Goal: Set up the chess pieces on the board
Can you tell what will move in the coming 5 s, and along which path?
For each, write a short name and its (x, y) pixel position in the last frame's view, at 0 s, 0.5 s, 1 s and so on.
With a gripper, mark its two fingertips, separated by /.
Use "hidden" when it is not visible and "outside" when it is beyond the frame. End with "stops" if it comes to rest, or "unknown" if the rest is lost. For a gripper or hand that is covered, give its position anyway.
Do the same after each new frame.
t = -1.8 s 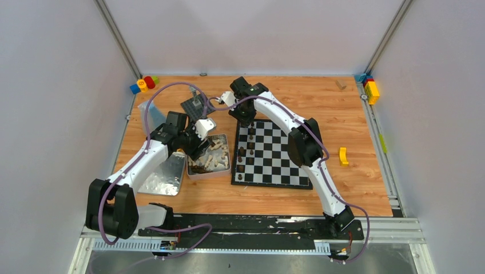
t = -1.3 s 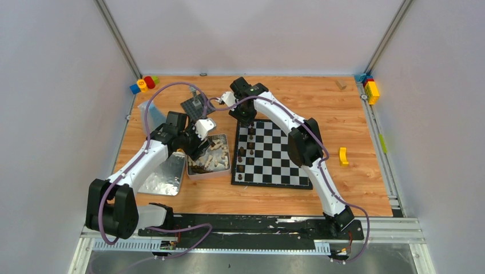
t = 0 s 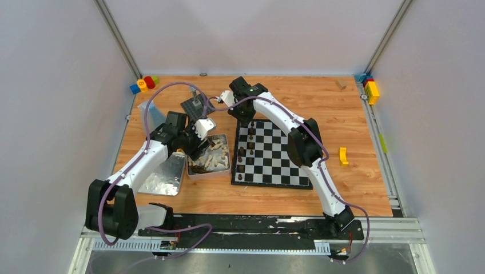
robot's left gripper: (195, 142)/(204, 153) (195, 142)/(204, 153) (194, 141)/(203, 153) (192, 138)/(204, 152) (205, 137)/(211, 143) (210, 139)/(212, 142) (198, 145)/(200, 147) (203, 138)/(209, 144) (209, 141)/(214, 146) (210, 138)/(215, 142) (213, 140)/(217, 143)
robot's right gripper: (245, 125)/(247, 122) (245, 124)/(246, 122) (243, 126)/(247, 119) (238, 111)/(244, 104) (253, 114)/(258, 109) (257, 114)/(261, 110) (257, 117)/(261, 113) (257, 119)/(261, 116) stops

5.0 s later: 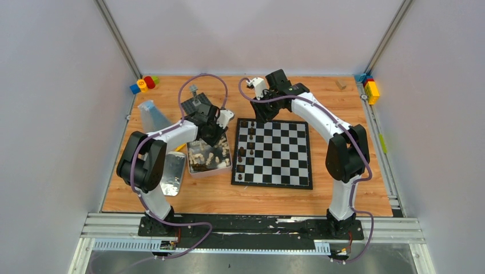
robot's left gripper: (213, 140)/(217, 143) (211, 151)/(214, 154) (210, 137)/(216, 144) (212, 137)/(217, 144) (210, 142)/(215, 148) (207, 148)/(213, 155) (208, 148)/(210, 150) (209, 150)/(209, 150) (207, 146)/(207, 146) (205, 148)/(205, 148) (208, 145)/(208, 145)
robot's right gripper: (258, 122)/(262, 118) (258, 123)/(262, 120) (258, 123)/(261, 120) (257, 125)/(261, 121) (256, 126)/(260, 122) (255, 128)/(258, 125) (254, 130)/(258, 126) (251, 124)/(255, 121) (233, 117)/(236, 115) (221, 141)/(224, 138) (220, 146)/(220, 139)

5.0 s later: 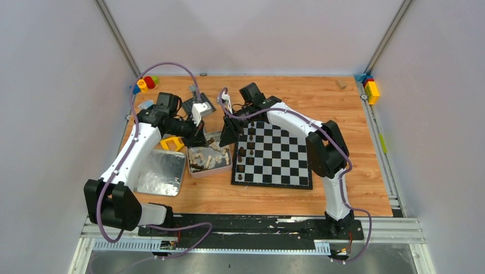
dark brown chess piece: (210, 142) (209, 141) (208, 140) (203, 139) (194, 138) (198, 138) (206, 138) (207, 138) (207, 139) (207, 138) (225, 125)
robot's left gripper: (208, 145)/(208, 145) (208, 145)/(208, 145) (206, 143)/(206, 143) (204, 142)/(204, 142) (191, 138)/(191, 138) (195, 142)/(195, 142) (205, 141)/(205, 141) (206, 141)/(206, 141) (206, 141)/(206, 141) (207, 141)/(207, 141) (206, 115)/(215, 129)
robot's right gripper: (219, 146)/(220, 139) (216, 144)/(216, 137) (212, 144)/(211, 139) (210, 144)/(210, 142) (208, 149)/(209, 143) (210, 134)/(213, 128) (211, 134)/(213, 130) (210, 136)/(211, 134) (210, 138)/(210, 137) (209, 137)/(210, 137) (228, 124)/(228, 125)

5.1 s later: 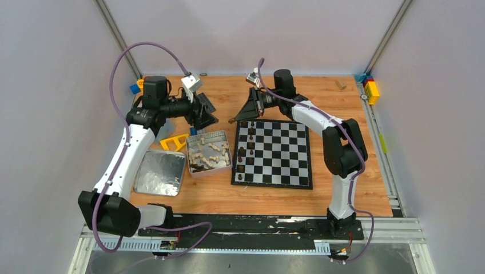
dark brown chess piece: (232, 120) (233, 112) (237, 108) (238, 108) (239, 109) (238, 113) (239, 121) (243, 123) stops
robot's left gripper: (209, 108)/(218, 120) (224, 101)/(229, 109) (233, 105)/(237, 113) (237, 109)/(238, 112) (238, 110)/(238, 111) (237, 113)/(237, 113) (236, 120)/(236, 120) (241, 121)/(242, 121) (242, 129)/(242, 129) stops
robot's right gripper: (235, 119)/(235, 119) (239, 108)/(238, 109) (240, 106)/(240, 107) (240, 106)/(240, 107) (240, 107)/(240, 108) (241, 106)/(241, 110) (266, 96)/(266, 99) (285, 100)/(287, 100) (294, 106)/(297, 106) stops

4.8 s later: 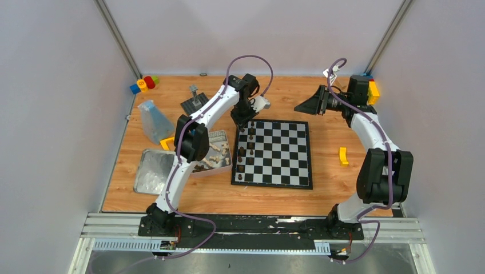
black and white chessboard: (272, 153) (272, 153) (272, 153) (272, 153) (272, 153) (272, 153) (272, 153) (272, 153) (272, 153) (272, 153) (282, 152)
robot's left gripper: (241, 130)/(241, 130) (243, 131)/(243, 131) (243, 131)/(243, 131) (242, 131)/(242, 131) (242, 129)/(244, 132) (239, 128)/(242, 134) (215, 124)/(222, 133) (197, 144)/(204, 154) (205, 122)/(212, 131) (213, 134)/(215, 138) (201, 139)/(201, 139)

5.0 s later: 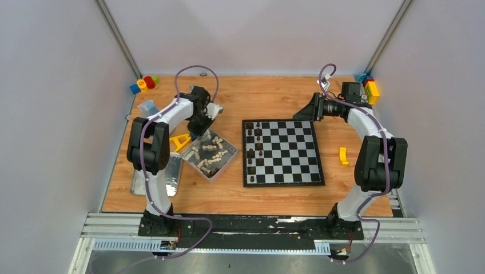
robot's left gripper: (200, 139)/(200, 139) (189, 141)/(195, 145) (205, 127)/(209, 137) (208, 134)/(209, 142) (207, 139)/(208, 139) (193, 147)/(193, 147) (183, 150)/(188, 154) (212, 145)/(215, 149) (225, 153)/(227, 157) (226, 156)/(228, 160) (227, 158)/(227, 159)

